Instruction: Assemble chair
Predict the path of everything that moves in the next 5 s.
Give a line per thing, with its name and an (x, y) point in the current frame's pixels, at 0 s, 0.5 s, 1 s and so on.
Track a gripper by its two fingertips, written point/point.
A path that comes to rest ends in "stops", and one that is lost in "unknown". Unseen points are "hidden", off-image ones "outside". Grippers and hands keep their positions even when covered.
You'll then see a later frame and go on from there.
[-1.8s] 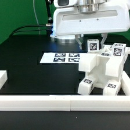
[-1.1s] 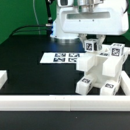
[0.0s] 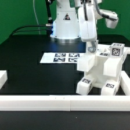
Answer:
white cube nut with tags: (92, 46) (92, 46) (92, 47) (92, 46) (93, 46) (94, 46) (94, 46) stops
gripper: (92, 48)/(92, 51) (86, 48)/(100, 51) (86, 49)/(102, 50) (90, 49)/(97, 50) (92, 48)/(97, 50) (94, 48)/(96, 51) (96, 48)/(95, 51) (95, 46)/(96, 52) (88, 47)/(101, 51) (87, 46)/(103, 48) (92, 46)/(99, 48)

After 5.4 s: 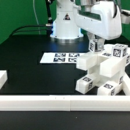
white cube nut with tags: (96, 46) (97, 46) (99, 46) (100, 47) (100, 47) (100, 47) (100, 47) (101, 46) (100, 45) (98, 46) (98, 47)
gripper: (94, 46)/(99, 48) (96, 45)/(98, 48) (99, 45)/(99, 48) (102, 45)/(99, 49) (97, 43)/(107, 49) (93, 44)/(110, 48) (99, 45)/(104, 47) (101, 44)/(104, 47) (101, 43)/(101, 47) (98, 44)/(95, 48) (104, 45)/(99, 48)

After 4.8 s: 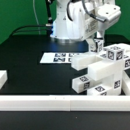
white chair assembly: (103, 70) (106, 72) (106, 72) (106, 72) (106, 72) (105, 71) (103, 71) (103, 71) (105, 71) (107, 71) (109, 72)
white cube nut with tags: (96, 47) (101, 48) (101, 48) (101, 48) (101, 48) (99, 48) (96, 48) (96, 48) (99, 48) (103, 48) (105, 48)
gripper: (98, 45)/(94, 48) (106, 44)/(99, 50) (101, 41)/(100, 50) (98, 40)/(107, 47) (93, 42)/(113, 46) (85, 47)/(104, 48) (91, 47)/(99, 48) (91, 46)/(97, 49) (94, 46)/(97, 49) (100, 45)/(100, 49) (103, 45)/(102, 50)

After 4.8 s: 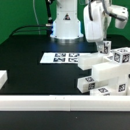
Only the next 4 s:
white cube nut with tags: (105, 48) (105, 48) (105, 48) (105, 48) (105, 48) (105, 48) (107, 49) (108, 49) (110, 50)
gripper: (103, 46)/(102, 49) (102, 44)/(112, 50) (100, 45)/(118, 49) (95, 47)/(116, 47) (100, 47)/(110, 48) (101, 47)/(109, 48) (104, 46)/(109, 48) (109, 46)/(110, 49) (108, 46)/(112, 50)

